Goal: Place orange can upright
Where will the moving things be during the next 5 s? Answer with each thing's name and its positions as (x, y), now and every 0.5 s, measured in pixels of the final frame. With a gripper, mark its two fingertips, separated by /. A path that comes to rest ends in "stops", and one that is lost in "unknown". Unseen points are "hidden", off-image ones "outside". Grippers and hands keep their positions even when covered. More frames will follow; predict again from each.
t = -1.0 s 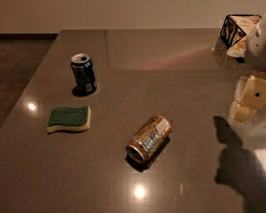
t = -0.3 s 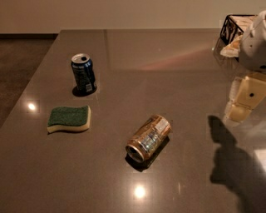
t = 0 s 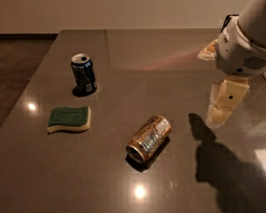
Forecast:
orange can: (149, 139) (149, 139) (149, 139) (149, 139) (149, 139) (148, 137) (148, 136) (151, 123) (152, 109) (147, 109) (141, 110)
robot gripper: (199, 57)/(213, 126) (165, 70)/(192, 139) (143, 85)/(182, 150) (127, 101)/(177, 159) (118, 115)/(177, 167) (123, 125)/(164, 161) (127, 135)/(152, 156) (130, 115)/(150, 140) (134, 96)/(147, 124) (132, 91)/(138, 120) (131, 89)/(130, 119)

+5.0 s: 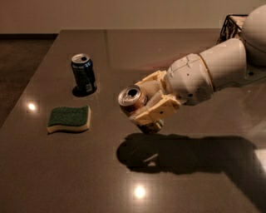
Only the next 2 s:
orange can: (141, 110) (142, 110) (143, 110) (148, 114) (153, 116)
robot gripper: (131, 89)/(130, 119) (135, 89)/(132, 118) (139, 89)/(135, 118) (147, 93)/(141, 120) (153, 96)/(146, 122)

